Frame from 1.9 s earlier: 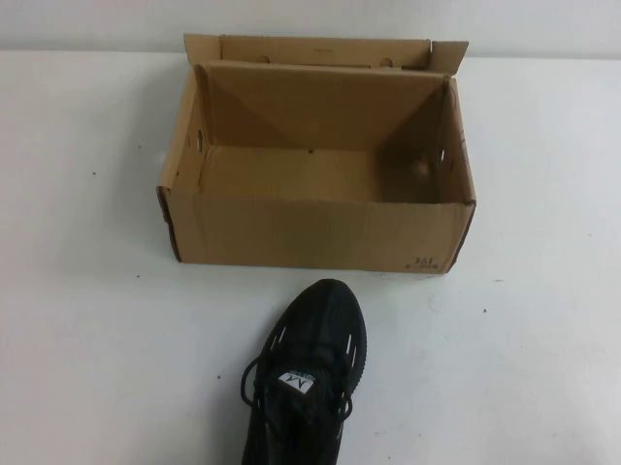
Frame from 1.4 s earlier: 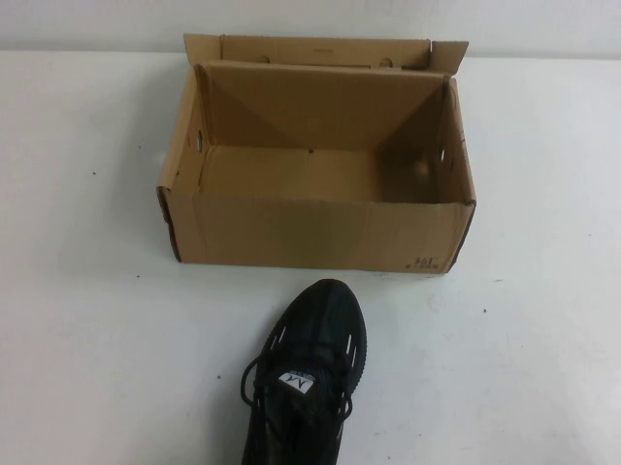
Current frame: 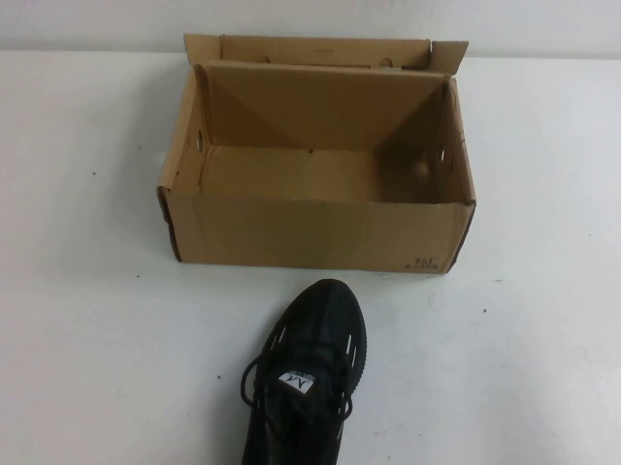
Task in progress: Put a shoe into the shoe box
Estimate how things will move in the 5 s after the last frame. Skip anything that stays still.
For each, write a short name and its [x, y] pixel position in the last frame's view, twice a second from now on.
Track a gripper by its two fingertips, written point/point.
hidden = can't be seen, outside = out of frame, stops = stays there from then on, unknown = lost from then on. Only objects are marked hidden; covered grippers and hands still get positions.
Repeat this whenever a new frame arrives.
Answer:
black sneaker: [304, 389] [304, 389] [304, 389] [304, 389] [304, 389] [304, 389] [304, 389] [304, 389] [306, 391] [255, 369] [220, 340]
robot's right gripper: outside outside outside outside outside [497, 202]/[501, 198] [314, 413]/[335, 361] [286, 404]/[303, 354] [303, 378]/[303, 377] [237, 312]/[237, 311] [227, 240]/[228, 240]

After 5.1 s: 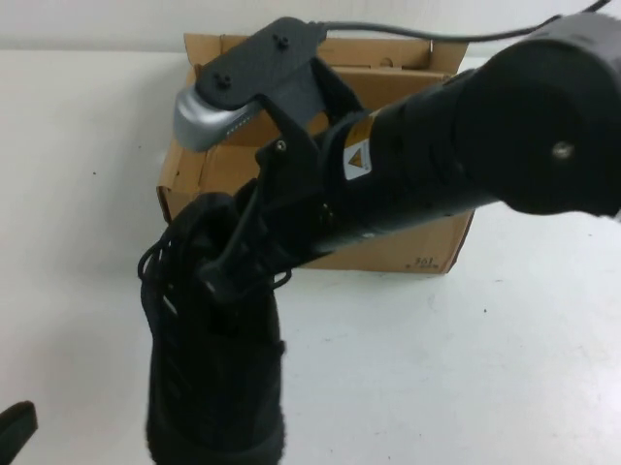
black sneaker: [214, 334] [206, 274] [184, 247] [160, 237] [160, 244] [165, 259] [170, 273] [182, 287] [218, 298] [236, 314] [231, 316]
robot's left gripper: outside [17, 352]/[62, 393] [41, 243]/[107, 301] [71, 238]/[132, 295] [101, 252]/[115, 263] [116, 268]/[119, 271] [125, 279]/[128, 282] [125, 275]/[128, 278] [176, 272]/[178, 277] [178, 296]/[178, 302] [168, 301]/[168, 307]
robot's right gripper: [224, 235]/[225, 235] [229, 189]/[230, 188] [197, 148]/[198, 148] [181, 135]/[182, 135] [165, 143]/[166, 143] [171, 161]/[175, 160] [132, 131]/[194, 103] [209, 85]/[267, 34] [314, 196]/[333, 132] [392, 269]/[403, 189] [375, 353]/[384, 260]

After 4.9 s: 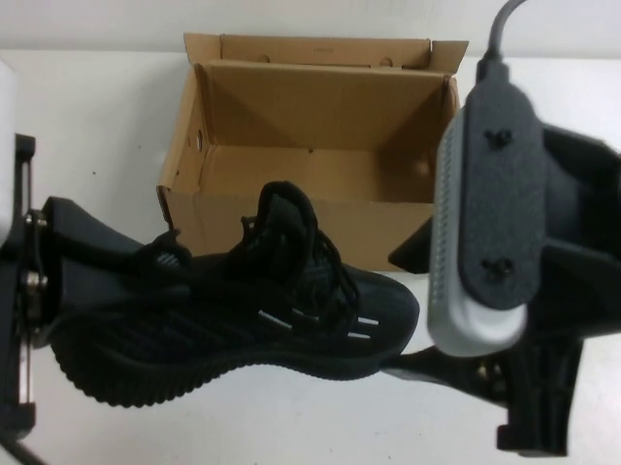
black sneaker: [236, 312] [212, 334] [196, 341] [190, 349] [193, 355] [233, 343] [279, 213] [310, 110] [316, 107] [318, 129] [318, 130]
robot's left gripper: [174, 298]/[175, 304] [136, 330]/[136, 338] [132, 334]/[132, 342] [133, 331]/[134, 338] [121, 263]/[146, 365] [83, 161]/[136, 248] [43, 144]/[55, 153] [4, 197]/[4, 198] [7, 242]/[7, 243] [7, 248]/[7, 248] [7, 249]/[7, 249]
robot's right gripper: [391, 360]/[398, 271] [299, 336]/[312, 240] [283, 297]/[286, 280] [281, 294]/[281, 289] [270, 307]/[271, 302] [298, 304]/[299, 300] [347, 193]/[349, 189] [337, 63]/[338, 60] [331, 79]/[332, 77] [331, 104]/[332, 102] [331, 108]/[334, 102]

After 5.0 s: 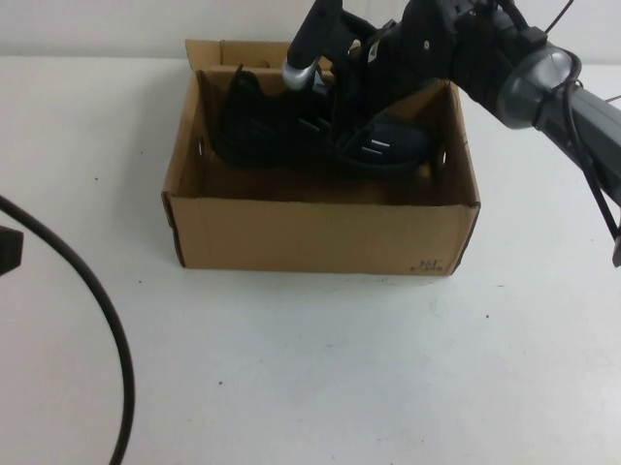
black sneaker: [318, 130] [328, 170] [326, 167] stops
robot's left gripper: [7, 249]/[7, 249] [3, 251]/[3, 251] outside outside outside outside outside outside outside outside outside
robot's right gripper: [331, 108]/[334, 102] [321, 88]/[335, 70] outside outside outside outside outside outside stops

